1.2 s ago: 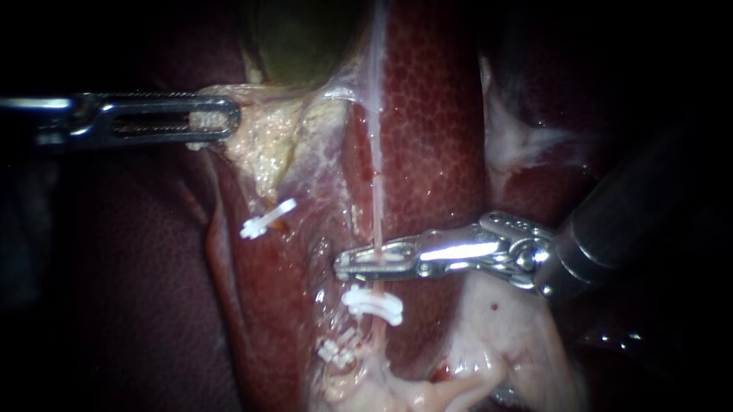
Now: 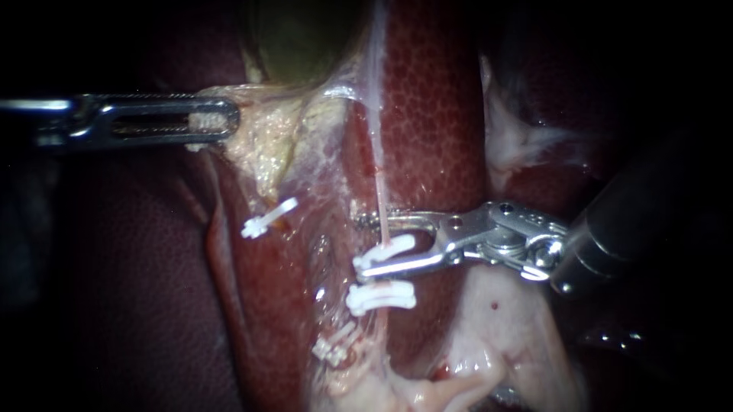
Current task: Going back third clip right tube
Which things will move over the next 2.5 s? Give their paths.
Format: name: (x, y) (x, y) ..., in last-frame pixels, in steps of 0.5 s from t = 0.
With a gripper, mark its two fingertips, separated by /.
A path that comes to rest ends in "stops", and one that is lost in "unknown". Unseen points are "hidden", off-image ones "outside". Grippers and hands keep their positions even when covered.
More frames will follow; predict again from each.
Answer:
white surgical clip: (384, 253) (370, 257) (366, 248) (368, 250) stops
white surgical clip: (268, 219) (268, 219) (268, 219) (288, 224) (309, 230) (325, 235)
green gallbladder with pale neck: (291, 82) (291, 82) (291, 82) (297, 86) (303, 89) (308, 92)
left gripper: (240, 112)/(238, 124) (238, 112)/(236, 124) (238, 112)/(236, 124) (259, 124)/(256, 137) (280, 137)/(277, 150) (297, 147)/(293, 160)
right gripper: (354, 219)/(359, 275) (363, 231)/(367, 291) (393, 206)/(399, 264) (414, 202)/(421, 264) (435, 199)/(443, 264) (451, 196)/(460, 263)

